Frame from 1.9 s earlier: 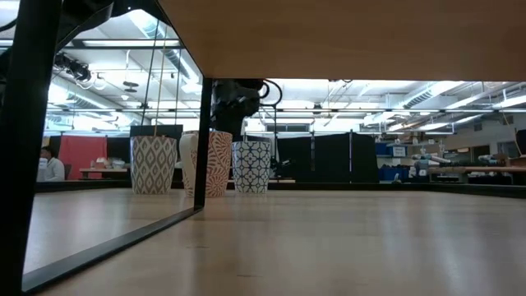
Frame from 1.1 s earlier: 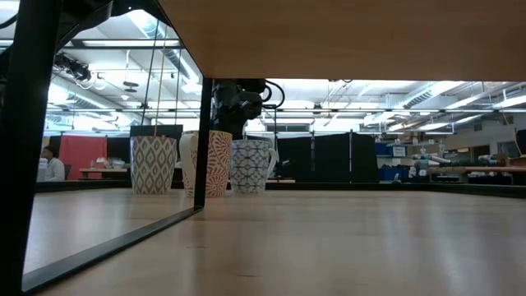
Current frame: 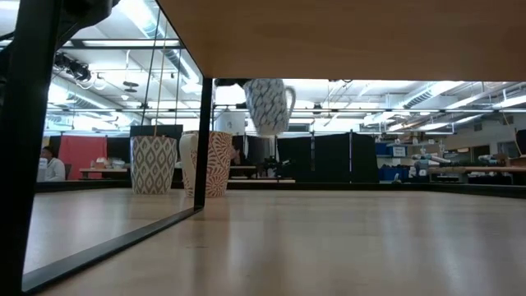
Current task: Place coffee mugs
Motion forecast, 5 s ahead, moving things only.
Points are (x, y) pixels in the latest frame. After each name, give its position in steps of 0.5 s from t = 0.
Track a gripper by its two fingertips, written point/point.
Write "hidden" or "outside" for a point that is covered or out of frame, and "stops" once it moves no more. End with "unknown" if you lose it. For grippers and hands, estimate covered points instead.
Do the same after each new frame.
blue and white patterned mug: (268, 106) (294, 72) hidden hidden hidden hidden hidden hidden hidden hidden hidden

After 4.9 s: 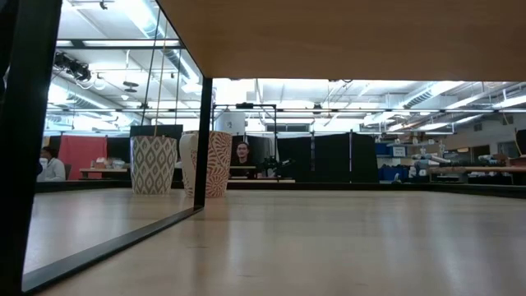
left gripper: outside outside outside outside outside outside outside (203, 101)/(220, 104) (202, 127)/(213, 128) (206, 136)/(215, 137) (210, 146)/(216, 146)

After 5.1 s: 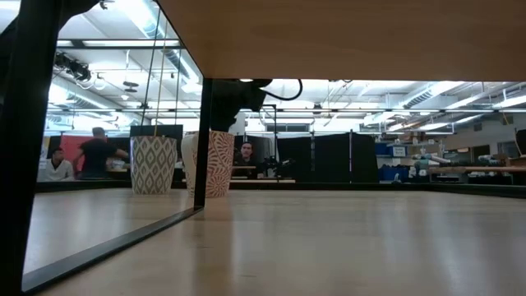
red floral patterned mug: (209, 164) (238, 164) (268, 162) (295, 158) (317, 149) (324, 150) (328, 157) (329, 164) (341, 164) (346, 164) (347, 164)
left gripper: (210, 148)/(216, 148) (228, 148)/(233, 147) (247, 149)/(252, 147) (271, 144)/(275, 142) (291, 136)/(295, 132) (297, 136)/(301, 132) (300, 141)/(306, 136) (302, 145)/(311, 138) (311, 138)/(322, 128) (314, 135)/(325, 125) (297, 130)/(306, 122)
right gripper: outside outside outside outside outside outside (359, 87)/(352, 76) (359, 91)/(352, 79) (360, 91)/(352, 79) (361, 92)/(354, 80) (368, 99)/(363, 89)

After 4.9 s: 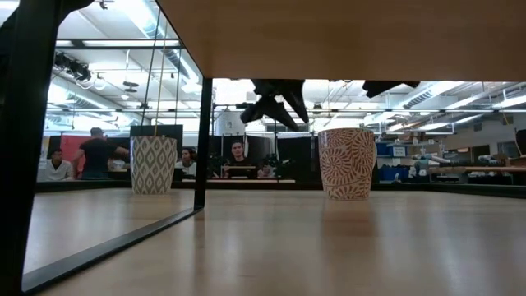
red floral patterned mug: (347, 164) (347, 164) (347, 164) (349, 163) (359, 160) (389, 131) (403, 47) hidden hidden hidden hidden
right gripper: (367, 97)/(363, 88) (371, 104)/(362, 94) (376, 136)/(366, 130) (372, 149)/(362, 144) (381, 146)/(372, 141) (406, 118)/(398, 114) outside outside outside outside outside

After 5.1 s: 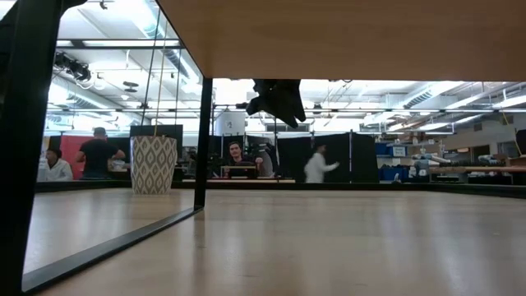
gray diamond patterned mug: (153, 164) (153, 164) (153, 164) (153, 164) (153, 164) (153, 164) (153, 164) (153, 164) (153, 164) (161, 163) (190, 155)
left gripper: (297, 127)/(304, 122) (297, 127)/(304, 122) (297, 127)/(304, 122) (297, 127)/(304, 122) (293, 121)/(301, 115) (265, 102)/(272, 95) (213, 92)/(219, 86) (169, 124)/(177, 121) (150, 149)/(157, 148) (154, 151)/(160, 150) (176, 143)/(181, 142)

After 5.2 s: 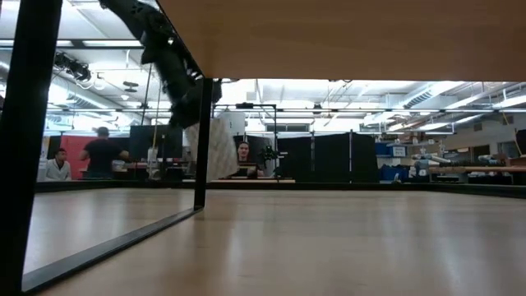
gray diamond patterned mug: (212, 149) (253, 117) (278, 110) (281, 139) (284, 162) stops
left gripper: (193, 138)/(198, 136) (234, 107)/(239, 104) (260, 99)/(265, 96) (265, 126)/(270, 124) (270, 147)/(276, 146) (272, 145)/(281, 143) (272, 137)/(283, 134) (258, 110)/(266, 105) (237, 102)/(242, 97) (223, 116)/(227, 111) (220, 124)/(225, 120)
right gripper: outside outside outside outside outside outside outside outside (284, 113)/(281, 107) (281, 126)/(280, 121) (282, 138)/(280, 135)

